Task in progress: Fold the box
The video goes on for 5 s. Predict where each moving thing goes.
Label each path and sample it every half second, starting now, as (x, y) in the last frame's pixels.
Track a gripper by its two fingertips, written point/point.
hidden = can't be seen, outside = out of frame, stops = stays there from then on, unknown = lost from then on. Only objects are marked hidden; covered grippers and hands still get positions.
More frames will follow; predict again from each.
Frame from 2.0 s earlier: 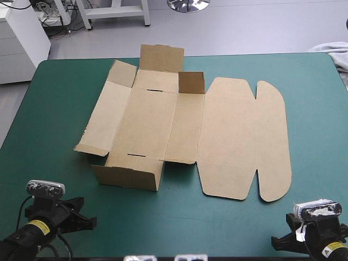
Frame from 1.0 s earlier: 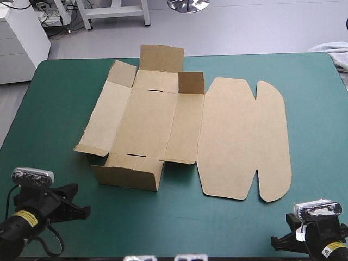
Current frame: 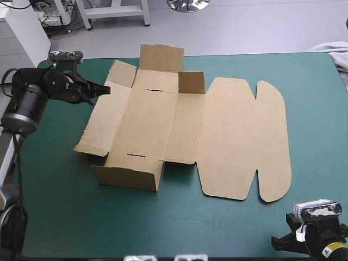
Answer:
brown cardboard box: (192, 128) (192, 128) (192, 128) (192, 128) (191, 129) (189, 129) (191, 136) (199, 150) (207, 164) (217, 177) (223, 179)
left gripper: (71, 83)/(95, 86) (64, 91)/(77, 99) (66, 107)/(74, 112) (72, 125)/(87, 123) (84, 130)/(96, 127) (97, 128)/(104, 128) (113, 121)/(117, 121) (130, 106)/(134, 107) (149, 93)/(153, 95) (177, 100)/(178, 105) (183, 113)/(183, 119)

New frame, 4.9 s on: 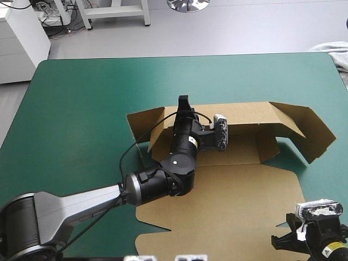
right gripper: (287, 215)/(314, 213) (306, 173)/(333, 171) (312, 123)/(337, 122) (295, 91)/(313, 90) (286, 96)/(297, 95) (285, 112)/(291, 113) (279, 127)/(285, 130) (272, 137)/(275, 140) (272, 136)/(275, 139) (268, 144)/(270, 147) (263, 138)/(265, 142)

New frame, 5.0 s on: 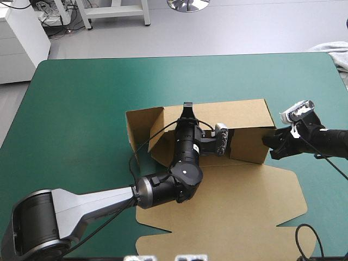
brown cardboard box: (217, 179) (219, 179) (219, 178) (223, 177) (227, 177) (227, 177) (211, 179) (192, 181) (190, 184) stops
left gripper: (186, 116)/(186, 122) (190, 114)/(188, 120) (199, 109)/(192, 118) (212, 110)/(202, 117) (241, 136)/(218, 138) (213, 102)/(164, 103) (133, 90)/(92, 91) (45, 84)/(18, 83) (44, 95)/(24, 95) (49, 102)/(31, 101) (50, 103)/(32, 102)
right gripper: (263, 139)/(265, 142) (263, 131)/(267, 135) (265, 129)/(271, 133) (268, 127)/(275, 131) (270, 125)/(277, 130) (270, 125)/(277, 129) (253, 123)/(260, 126) (234, 121)/(241, 122) (226, 122)/(233, 122) (224, 113)/(232, 112) (228, 91)/(239, 91)

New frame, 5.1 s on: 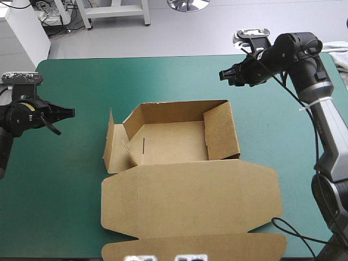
brown cardboard box: (190, 185) (190, 185) (190, 185) (193, 184) (197, 166) (192, 144) (186, 142) (180, 146) (176, 151) (170, 154) (169, 155)
left gripper: (51, 103)/(33, 103) (57, 106)/(39, 104) (58, 106)/(40, 104) (57, 105)/(39, 103) (55, 104)/(45, 101) (76, 92)/(73, 89) (91, 92)/(90, 89) (102, 96)/(101, 94) (109, 97)/(109, 94) (111, 100)/(110, 96) (113, 104)/(112, 98)
right gripper: (229, 83)/(242, 84) (232, 124)/(245, 121) (225, 132)/(237, 131) (226, 135)/(234, 132) (238, 115)/(246, 114) (248, 95)/(256, 97) (240, 92)/(248, 94) (228, 93)/(236, 95) (218, 94)/(226, 96) (209, 96)/(217, 98) (208, 96)/(216, 98)

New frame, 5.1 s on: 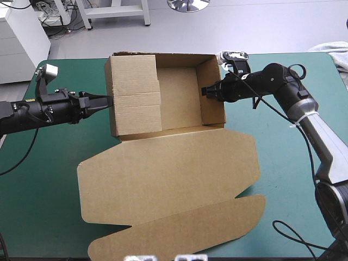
brown cardboard box: (169, 155) (164, 162) (159, 168) (163, 172) (170, 181) (170, 187) (173, 189) stops
left gripper: (113, 105)/(113, 98) (106, 116)/(108, 110) (98, 126)/(103, 121) (102, 130)/(107, 128) (112, 136)/(119, 135) (122, 139)/(128, 139) (128, 143)/(135, 143) (127, 139)/(141, 132) (104, 106)/(127, 106) (56, 121)/(89, 126) (38, 169)/(72, 172)
right gripper: (208, 96)/(216, 98) (199, 101)/(207, 103) (191, 106)/(199, 108) (197, 112)/(205, 113) (210, 128)/(217, 128) (216, 142)/(224, 141) (214, 146)/(226, 145) (216, 128)/(230, 127) (219, 109)/(236, 108) (220, 113)/(238, 112) (218, 131)/(233, 129)

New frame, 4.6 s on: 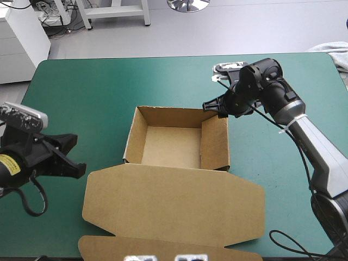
brown cardboard box: (174, 189) (174, 189) (179, 194) (208, 184) (261, 168) (296, 164) (297, 169) (299, 170) stops
left gripper: (40, 133)/(76, 138) (37, 183)/(71, 186) (38, 217)/(70, 219) (40, 226)/(71, 227) (40, 226)/(71, 227) (40, 226)/(71, 227) (40, 225)/(70, 227) (38, 224)/(68, 226) (38, 221)/(66, 225) (40, 216)/(68, 221) (42, 212)/(70, 217)
right gripper: (220, 117)/(238, 116) (218, 136)/(231, 135) (219, 145)/(229, 143) (247, 128)/(255, 126) outside outside outside outside (301, 156)/(333, 155) (291, 188)/(320, 184) (282, 217)/(309, 211)

